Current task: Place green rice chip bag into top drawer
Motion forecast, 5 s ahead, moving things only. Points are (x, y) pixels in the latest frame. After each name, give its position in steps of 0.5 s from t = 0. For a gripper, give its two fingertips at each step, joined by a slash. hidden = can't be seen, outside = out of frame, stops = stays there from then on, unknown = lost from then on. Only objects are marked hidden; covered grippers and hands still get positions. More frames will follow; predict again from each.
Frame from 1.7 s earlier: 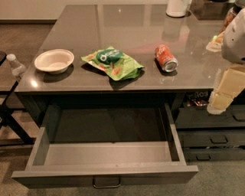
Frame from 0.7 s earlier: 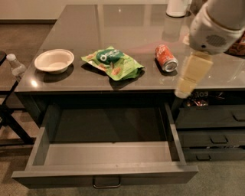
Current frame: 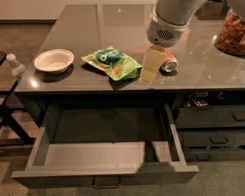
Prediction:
robot gripper: (146, 86)/(149, 38) (135, 81)/(142, 40) (128, 76)/(137, 40) (124, 71)/(133, 40) (120, 69)/(130, 41) (116, 68)/(126, 42) (114, 70)/(124, 45) (113, 74)/(122, 50) (114, 75)/(121, 55) (114, 74)/(119, 63) (115, 73)/(118, 67)

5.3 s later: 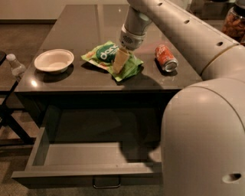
green rice chip bag: (113, 61) (112, 62) (112, 64) (113, 68) (114, 69) (118, 78) (122, 88) (123, 105) (124, 117) (123, 125) (122, 148)
robot gripper: (116, 73)/(118, 68) (114, 71)/(116, 66) (116, 72)/(118, 67) (118, 75)/(121, 70) (119, 75)/(122, 71) (125, 84)/(127, 79) (128, 95)/(131, 90) (129, 112)/(131, 107) (130, 124)/(132, 118) (129, 132)/(132, 127) (129, 155)/(131, 149)

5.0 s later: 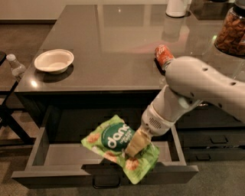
green rice chip bag: (122, 148) (121, 147) (119, 142) (119, 139) (118, 138) (117, 138) (116, 137) (115, 136) (115, 135) (116, 134) (117, 134)
robot gripper: (129, 155)/(131, 149) (127, 154)/(129, 149) (124, 148)/(126, 143) (124, 145)/(126, 140) (122, 143)/(124, 139) (120, 143)/(121, 139) (118, 142)/(120, 138) (116, 141)/(118, 137) (117, 141)/(119, 134) (118, 140)/(121, 131) (119, 140)/(122, 128)

